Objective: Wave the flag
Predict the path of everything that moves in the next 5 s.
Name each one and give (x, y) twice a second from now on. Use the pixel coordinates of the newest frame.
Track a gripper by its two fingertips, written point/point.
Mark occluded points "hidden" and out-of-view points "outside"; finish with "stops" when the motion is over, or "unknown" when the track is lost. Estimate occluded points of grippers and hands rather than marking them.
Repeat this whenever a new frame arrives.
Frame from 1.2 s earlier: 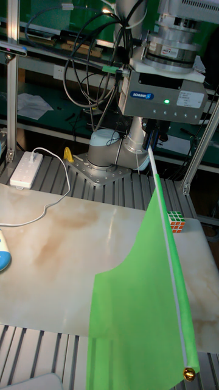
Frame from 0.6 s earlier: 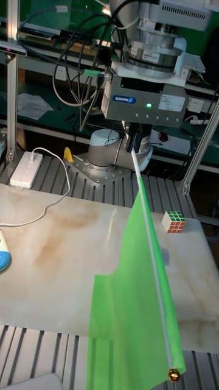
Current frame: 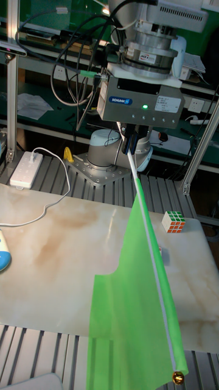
green flag with white pole: (136, 307) (137, 304) (138, 301) (139, 298) (140, 295) (141, 292) (142, 289) (142, 286) (142, 284) (142, 282) (142, 281)
robot gripper: (125, 154)/(132, 155) (126, 149)/(133, 150) (126, 144)/(134, 145) (127, 140)/(135, 141) (128, 135)/(135, 136) (128, 131)/(136, 132) (129, 126)/(137, 127) (129, 123)/(138, 124) (130, 121)/(138, 122) (130, 120)/(138, 121) (130, 119)/(139, 120)

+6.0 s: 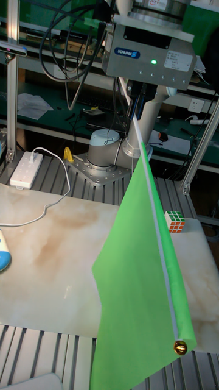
green flag with white pole: (143, 281) (141, 286) (140, 291) (132, 283) (129, 279) (128, 279) (127, 281) (127, 284) (125, 289) (122, 295) (122, 303)
robot gripper: (131, 119)/(139, 120) (130, 125)/(138, 126) (129, 131)/(137, 132) (126, 128)/(134, 129) (125, 127)/(133, 128) (125, 128)/(133, 129) (125, 132)/(132, 133) (124, 135)/(132, 136) (123, 144)/(130, 145) (120, 156)/(128, 157) (117, 171)/(124, 172)

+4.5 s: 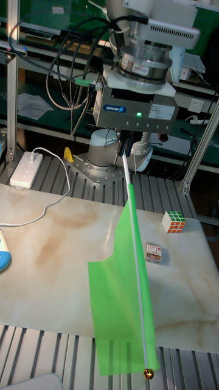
green flag with white pole: (122, 295) (122, 303) (121, 311) (120, 314) (120, 315) (120, 315) (121, 316) (121, 316) (123, 320) (125, 325) (127, 330)
robot gripper: (120, 156)/(128, 157) (117, 171)/(124, 172) (114, 186)/(121, 187) (112, 193)/(119, 194) (111, 195)/(118, 196) (111, 196)/(118, 196) (112, 196)/(119, 197) (113, 197)/(120, 198) (112, 198)/(122, 198) (109, 198)/(125, 199) (107, 199)/(127, 199)

